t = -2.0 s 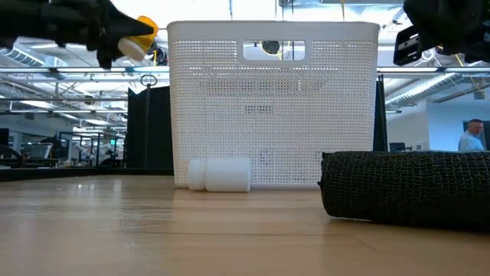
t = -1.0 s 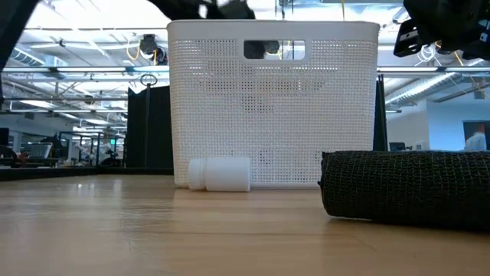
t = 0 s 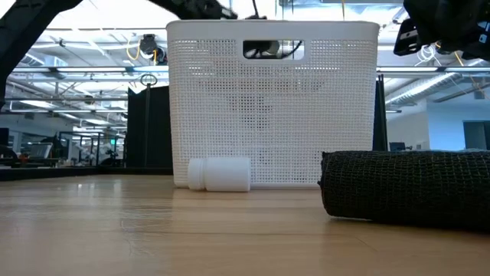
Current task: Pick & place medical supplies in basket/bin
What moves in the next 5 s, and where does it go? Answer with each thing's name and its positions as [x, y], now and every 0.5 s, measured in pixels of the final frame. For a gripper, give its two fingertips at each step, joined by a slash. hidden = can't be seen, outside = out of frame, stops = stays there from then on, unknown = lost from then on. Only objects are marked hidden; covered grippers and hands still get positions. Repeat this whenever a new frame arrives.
robot's left gripper: [261, 129]/[265, 125] [204, 30]/[203, 28] [172, 30]/[172, 30] [137, 46]/[137, 46] [139, 70]/[138, 69] [140, 50]/[139, 49] [138, 33]/[138, 33] [139, 32]/[139, 31] [140, 36]/[139, 35] stops
robot's right gripper: [407, 4]/[407, 4] [406, 9]/[406, 9] [407, 2]/[407, 2] [407, 3]/[407, 3] outside outside outside outside/[342, 56] [384, 146]/[380, 167] [408, 168]/[398, 177] outside

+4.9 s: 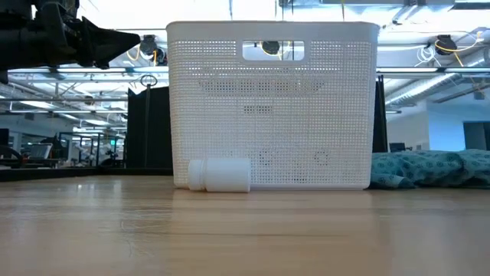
robot's left gripper: [140, 38]/[140, 37] [141, 40]/[140, 39] [141, 40]/[140, 40] [141, 40]/[140, 39] [141, 41]/[140, 40] [141, 41]/[140, 40] [141, 45]/[141, 44] [142, 50]/[141, 49] [142, 65]/[141, 64] [146, 64]/[146, 63] [161, 4]/[161, 3]
robot's right gripper: outside outside outside [274, 6]/[276, 12] [278, 104]/[281, 106] [277, 93]/[287, 99] [288, 23]/[293, 32] outside [367, 7]/[367, 7] [390, 48]/[390, 48] [410, 9]/[410, 9]

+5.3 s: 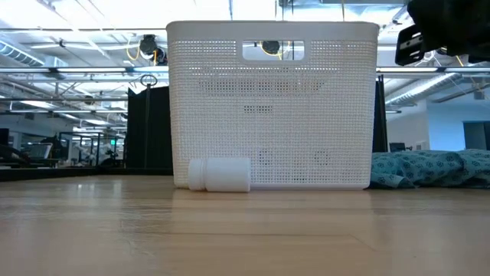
white pill bottle: [220, 175] [220, 175] [220, 175] [220, 175] [220, 175] [209, 175] [192, 175] [174, 175] [160, 174] [153, 174] [149, 173]
robot's left gripper: outside outside [216, 4]/[215, 4] [234, 74]/[228, 81] [230, 140]/[221, 170] [231, 155]/[224, 182] [231, 187]/[224, 207] [216, 191]/[208, 198] [185, 130]/[177, 138] [171, 130]/[185, 132] [143, 168]/[157, 184]
robot's right gripper: [409, 9]/[409, 9] [410, 13]/[410, 13] [420, 11]/[420, 11] [416, 16]/[416, 16] [410, 24]/[410, 24] [409, 26]/[409, 26] [409, 27]/[409, 27] [409, 27]/[409, 27] [409, 28]/[409, 28] [409, 30]/[409, 30] [408, 34]/[408, 34]

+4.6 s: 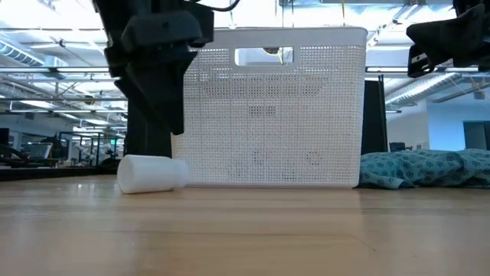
white pill bottle: [152, 174] [149, 173] [148, 171] [142, 136] [119, 3] hidden hidden hidden hidden hidden hidden
robot's left gripper: [160, 131]/[176, 136] [141, 182]/[155, 197] [143, 191]/[148, 200] [137, 162]/[130, 166] outside outside [128, 32]/[123, 18] outside [245, 93]/[249, 90] [243, 138]/[245, 136] [229, 172]/[231, 171]
robot's right gripper: [409, 31]/[408, 31] [408, 34]/[408, 34] [408, 34]/[408, 34] [408, 35]/[408, 35] [408, 34]/[408, 34] [408, 34]/[408, 34] [408, 35]/[408, 35] [405, 35]/[405, 35] [405, 37]/[405, 37] [405, 45]/[405, 45] [405, 41]/[405, 41]

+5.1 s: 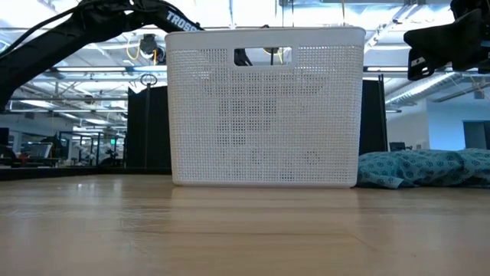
robot's left gripper: [226, 174]/[229, 173] [228, 174]/[229, 176] [242, 107]/[239, 107] [213, 15]/[210, 7] [159, 0]/[159, 0] [127, 23]/[127, 23] [126, 63]/[126, 63] [133, 69]/[130, 67] stops
robot's right gripper: [405, 41]/[405, 41] [405, 41]/[405, 41] [405, 41]/[405, 41] [405, 40]/[405, 40] [405, 40]/[405, 40] [405, 40]/[405, 40] [407, 22]/[407, 22] outside outside outside/[469, 20] outside

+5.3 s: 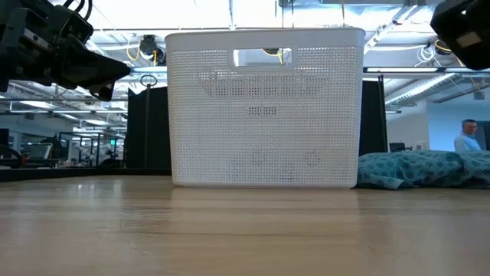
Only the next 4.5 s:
robot's left gripper: [130, 69]/[127, 67] [130, 69]/[127, 67] [130, 69]/[127, 66] [130, 69]/[127, 66] [130, 69]/[127, 66] [129, 72]/[126, 70] [129, 73]/[126, 70] [130, 72]/[127, 69] [136, 75]/[134, 73] [136, 78]/[133, 76]
robot's right gripper: outside outside outside outside outside outside outside outside outside [258, 65]/[258, 67]

